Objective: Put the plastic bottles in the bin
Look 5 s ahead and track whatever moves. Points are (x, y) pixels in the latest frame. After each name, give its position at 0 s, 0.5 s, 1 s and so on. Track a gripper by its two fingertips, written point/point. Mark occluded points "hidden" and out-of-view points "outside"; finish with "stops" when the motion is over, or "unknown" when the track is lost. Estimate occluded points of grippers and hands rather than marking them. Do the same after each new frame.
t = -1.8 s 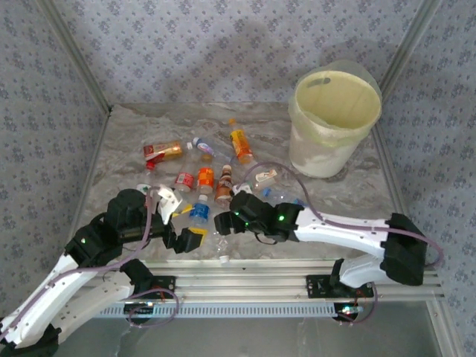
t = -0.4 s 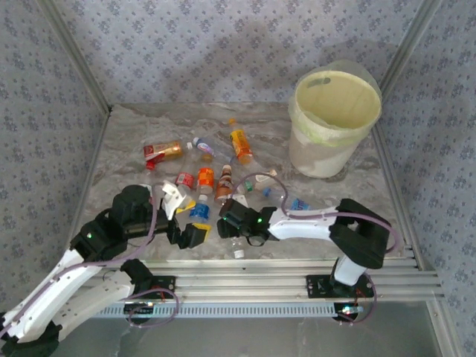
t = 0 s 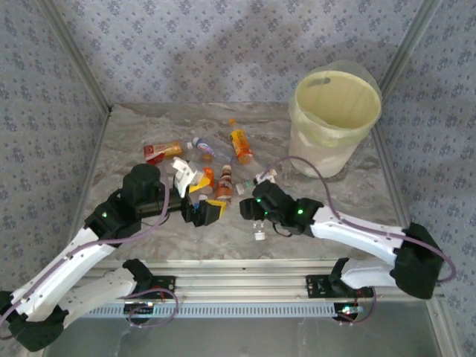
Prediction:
clear bottle with white cap: (257, 213) (280, 181) (309, 129) (329, 97) hidden hidden hidden hidden hidden hidden hidden
robot's left gripper: (210, 183)/(225, 204) (233, 151)/(247, 172) (237, 151)/(251, 170) (235, 153)/(249, 173) (233, 156)/(249, 177) (234, 160)/(250, 182) (236, 162)/(251, 186) (235, 162)/(250, 186) (233, 163)/(248, 189) (223, 161)/(239, 188) (225, 163)/(240, 191)
robot's right gripper: (244, 205)/(261, 202) (269, 174)/(287, 171) (295, 118)/(315, 117) (320, 82)/(339, 86) (332, 89)/(350, 94) (319, 108)/(336, 112) (312, 119)/(330, 124) (312, 116)/(332, 121) (329, 102)/(352, 108) (309, 140)/(331, 147) (282, 162)/(304, 172)

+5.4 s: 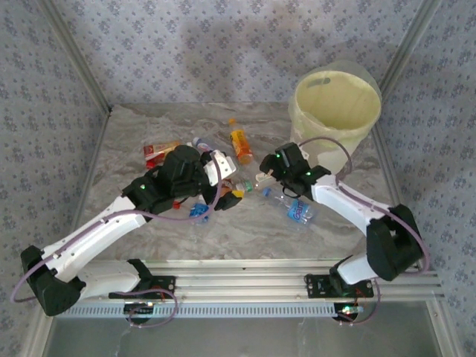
clear bottle with green neck band: (260, 179) (260, 179) (259, 178) (258, 178) (257, 174) (260, 159) (274, 137) (307, 106) (329, 93) (331, 105) (330, 115)
robot's left gripper: (226, 164)/(241, 192) (227, 164)/(242, 192) (227, 164)/(242, 192) (227, 164)/(242, 192) (227, 164)/(242, 192) (222, 158)/(241, 184) (221, 156)/(242, 177) (229, 157)/(246, 177) (236, 160)/(250, 180) (239, 167)/(253, 190) (240, 169)/(254, 194)
robot's right gripper: (267, 165)/(289, 179) (263, 167)/(283, 183) (257, 164)/(275, 179) (251, 164)/(268, 175) (255, 165)/(269, 171) (249, 140)/(264, 143) (260, 120)/(277, 119) (300, 81)/(318, 82) (327, 69)/(344, 71) (315, 91)/(330, 94) (306, 112)/(321, 116)

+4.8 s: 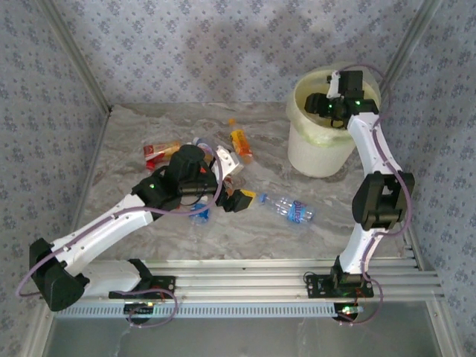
blue-label bottle with white cap: (199, 217) (199, 217) (199, 217) (199, 217) (199, 217) (200, 217) (206, 213) (224, 203) (232, 201) (246, 198) (278, 178)
robot's left gripper: (240, 170)/(254, 194) (237, 167)/(252, 191) (235, 166)/(251, 190) (204, 177)/(228, 191) (178, 217)/(204, 220) (185, 228)/(207, 230) (198, 224)/(211, 225) (219, 217)/(227, 220) (229, 217)/(236, 220) (227, 211)/(238, 218) (219, 172)/(231, 195)
robot's right gripper: (308, 104)/(322, 108) (305, 113)/(323, 119) (314, 100)/(337, 105) (295, 158)/(317, 155) (261, 213)/(280, 205) (247, 219)/(266, 210) (251, 210)/(271, 209) (236, 201)/(252, 202) (223, 199)/(237, 199) (233, 197)/(243, 196) (277, 174)/(292, 172)

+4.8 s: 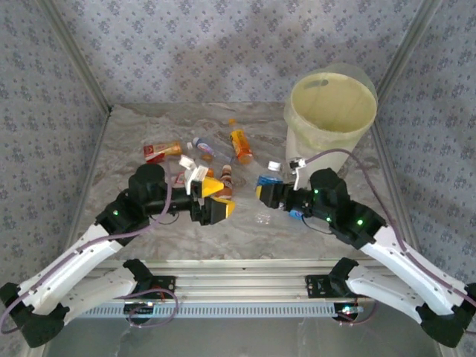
blue-label bottle with white cap: (268, 193) (292, 157) (317, 121) (334, 96) (328, 115) hidden hidden hidden hidden hidden hidden
robot's left gripper: (224, 187)/(234, 204) (219, 164)/(233, 191) (221, 173)/(235, 198) (218, 171)/(234, 195) (218, 173)/(235, 195) (217, 174)/(235, 195) (216, 173)/(235, 192) (207, 180)/(230, 191) (209, 190)/(232, 195) (210, 195)/(230, 198) (217, 200)/(230, 202)
robot's right gripper: (258, 189)/(270, 188) (304, 137)/(325, 135) (328, 81)/(350, 84) (325, 94)/(342, 98) (315, 117)/(331, 122) (311, 121)/(331, 127) (318, 110)/(342, 117) (296, 149)/(320, 150) (268, 199)/(289, 194) (262, 211)/(283, 207) (264, 210)/(285, 207)

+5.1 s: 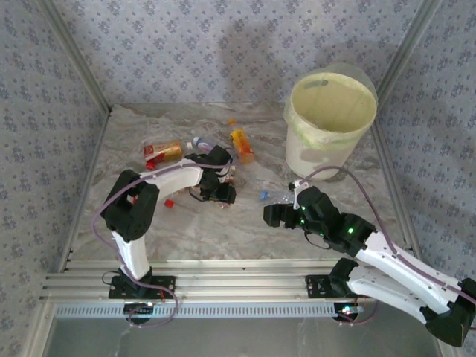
brown coffee bottle: (226, 187) (236, 188) (246, 196) (250, 199) (254, 200) (269, 192) (312, 143) (331, 98) (333, 101) (332, 112) (329, 126)
robot's left gripper: (218, 200)/(230, 202) (227, 202)/(237, 204) (241, 213)/(247, 217) (246, 217)/(252, 222) (247, 218)/(254, 224) (242, 210)/(253, 222) (225, 192)/(239, 209) (214, 191)/(230, 208) (207, 194)/(225, 210) (204, 196)/(223, 211) (199, 199)/(221, 212)
robot's right gripper: (265, 210)/(287, 208) (261, 201)/(279, 204) (244, 196)/(259, 198) (246, 188)/(257, 190) (251, 186)/(258, 188) (266, 179)/(273, 180) (310, 129)/(323, 128) (329, 76)/(344, 76) (331, 88)/(344, 89) (324, 112)/(337, 114) (321, 115)/(342, 120)

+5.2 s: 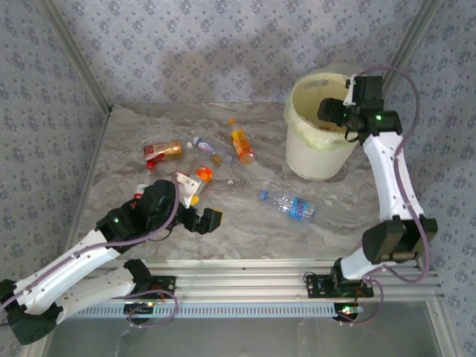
clear bottle with orange label: (205, 174) (205, 174) (205, 174) (205, 174) (206, 175) (208, 176) (216, 180) (235, 191) (249, 200) (254, 203) (260, 204)
robot's left gripper: (199, 200)/(221, 213) (194, 194)/(218, 206) (187, 182)/(212, 189) (193, 179)/(215, 187) (191, 177)/(211, 187) (194, 182)/(208, 189) (202, 191)/(214, 194) (229, 207)/(238, 210) (240, 213)/(248, 217) (245, 218)/(252, 224) (243, 218)/(256, 227)
robot's right gripper: (324, 110)/(347, 116) (314, 134)/(338, 139) (285, 179)/(307, 183) (275, 186)/(295, 192) (267, 191)/(287, 194) (265, 195)/(285, 197) (264, 194)/(282, 198) (254, 186)/(268, 191) (245, 182)/(258, 186) (250, 183)/(261, 186) (256, 181)/(265, 182)

